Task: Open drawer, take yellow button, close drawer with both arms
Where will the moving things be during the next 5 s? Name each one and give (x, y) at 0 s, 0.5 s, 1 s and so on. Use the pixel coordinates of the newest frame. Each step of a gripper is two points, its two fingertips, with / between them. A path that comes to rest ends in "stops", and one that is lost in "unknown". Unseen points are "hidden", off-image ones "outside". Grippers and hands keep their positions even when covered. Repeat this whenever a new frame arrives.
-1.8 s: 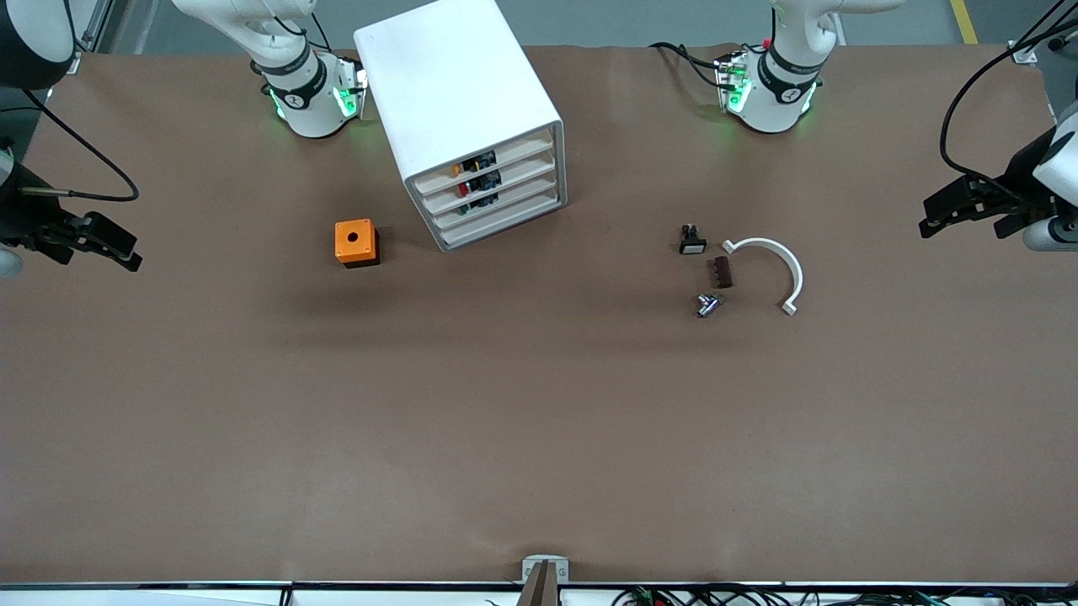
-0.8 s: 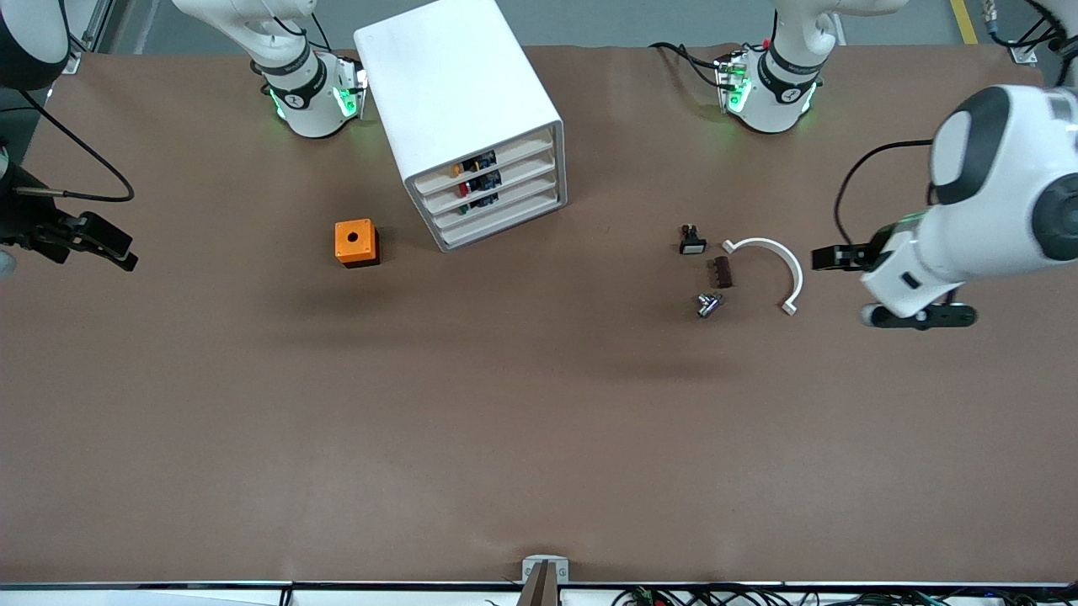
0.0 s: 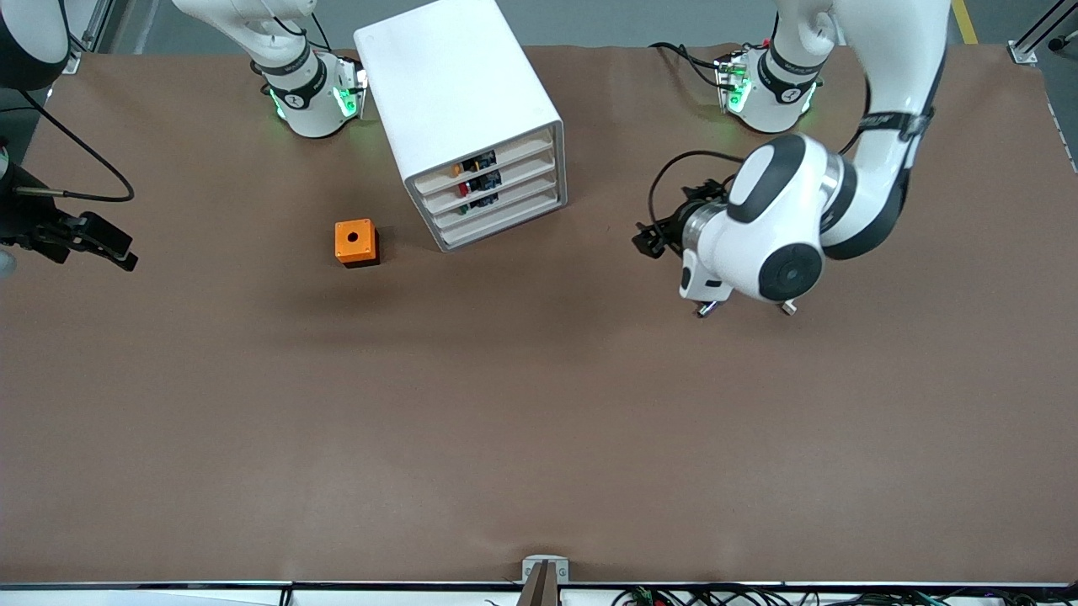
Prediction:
yellow push button: (473, 165) (473, 165) (473, 165) (473, 165) (473, 165) (473, 165) (476, 167) (487, 193) (499, 227) (504, 237) (504, 237)
white drawer: (463, 116) (463, 116) (463, 116) (463, 116) (463, 116) (463, 116) (465, 121) (475, 148) (487, 180) (492, 190) (492, 190)
robot's left gripper: (639, 227)/(680, 193) (584, 220)/(608, 177) (560, 207)/(571, 166) (534, 179)/(540, 145) (524, 159)/(527, 135) (519, 138)/(520, 132) (520, 138)/(520, 135) (532, 170)/(532, 166) (548, 213)/(548, 207) (552, 228)/(553, 217) (558, 264)/(571, 222)
robot's right gripper: (68, 258)/(131, 265) (69, 258)/(131, 265) (68, 258)/(130, 265) (68, 258)/(130, 265) (68, 258)/(131, 265) (69, 258)/(131, 265) (69, 258)/(131, 265) (86, 251)/(145, 264) (165, 233)/(216, 259) (268, 204)/(310, 240) (358, 182)/(392, 223)

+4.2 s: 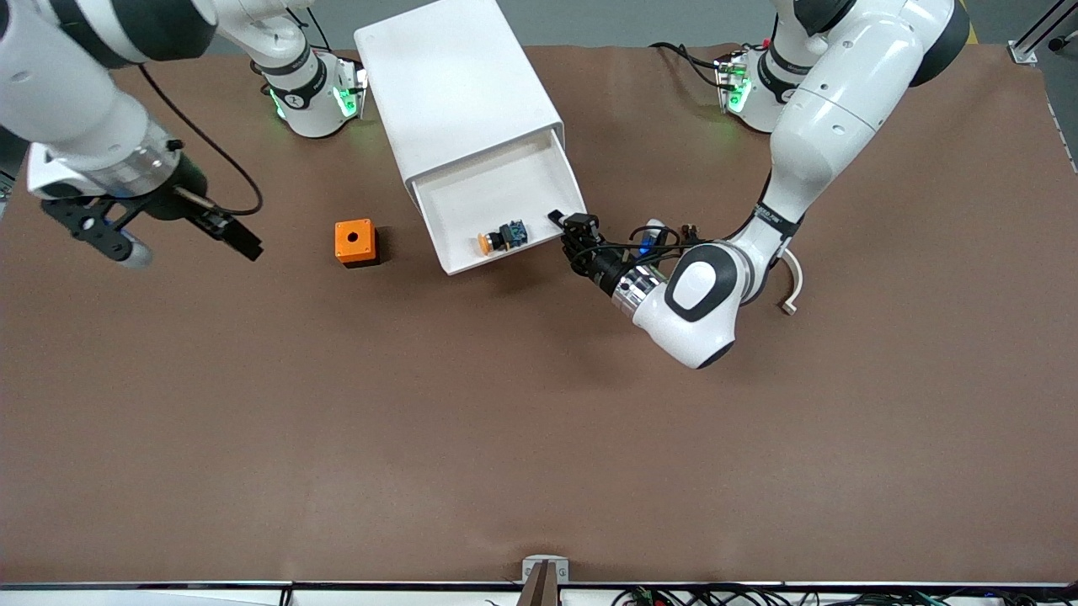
yellow push button: (504, 237) (504, 237) (504, 237) (504, 237) (504, 237) (504, 237) (502, 237) (487, 246) (379, 276) (264, 313) (165, 340)
robot's left gripper: (550, 221)/(550, 214) (555, 241)/(556, 219) (563, 272)/(583, 226) (600, 290)/(634, 250) (624, 306)/(664, 274) (634, 320)/(679, 294) (623, 318)/(672, 297) (606, 309)/(656, 289) (586, 305)/(634, 284) (548, 274)/(595, 253) (517, 242)/(562, 222)
robot's right gripper: (210, 222)/(256, 253) (310, 189)/(348, 228) (400, 183)/(431, 224) (462, 196)/(488, 236) (483, 207)/(506, 246) (493, 212)/(514, 247) (495, 230)/(505, 246) (480, 240)/(491, 257) (380, 264)/(396, 280) (263, 306)/(283, 318) (167, 329)/(189, 336)

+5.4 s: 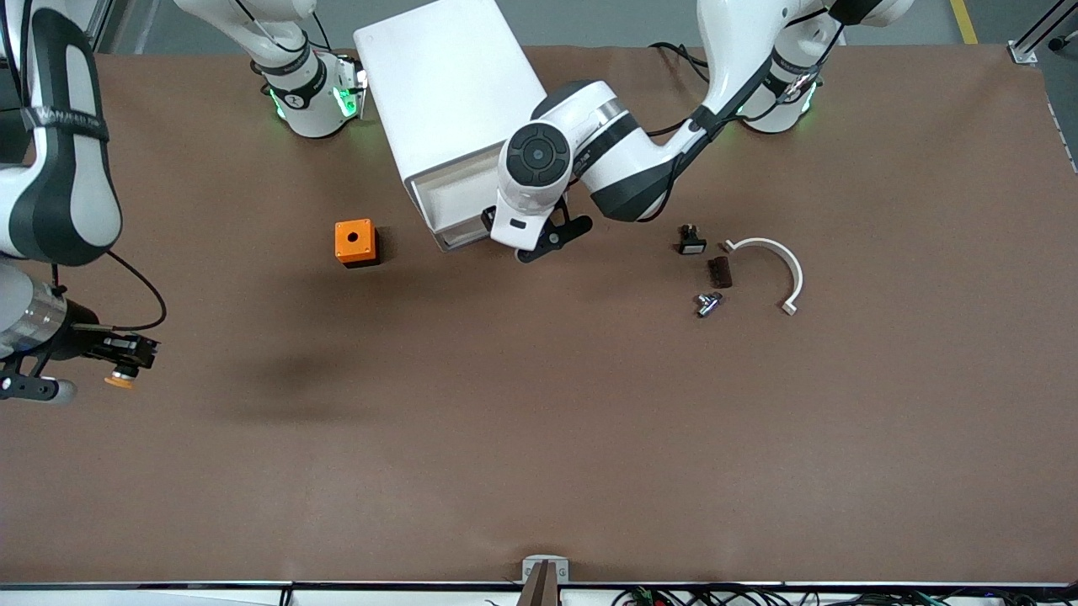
yellow push button: (126, 365) (140, 386) (160, 391) (170, 391) (180, 392) stops
white drawer: (475, 148) (467, 126) (463, 116) stops
robot's left gripper: (501, 220)/(544, 197) (489, 197)/(531, 173) (482, 187)/(523, 163) (482, 194)/(523, 169) (533, 261)/(576, 230) (666, 261)/(719, 236) (752, 253)/(810, 239) (836, 232)/(900, 225) (879, 224)/(939, 220) (884, 235)/(947, 232) (913, 205)/(981, 202)
robot's right gripper: (125, 358)/(149, 361) (137, 383)/(158, 382) (153, 389)/(173, 387) (164, 391)/(183, 389) (163, 390)/(189, 388) (147, 393)/(195, 387) (125, 366)/(179, 363) (94, 326)/(153, 327) (71, 274)/(136, 279) (69, 251)/(134, 259) (60, 236)/(126, 246)

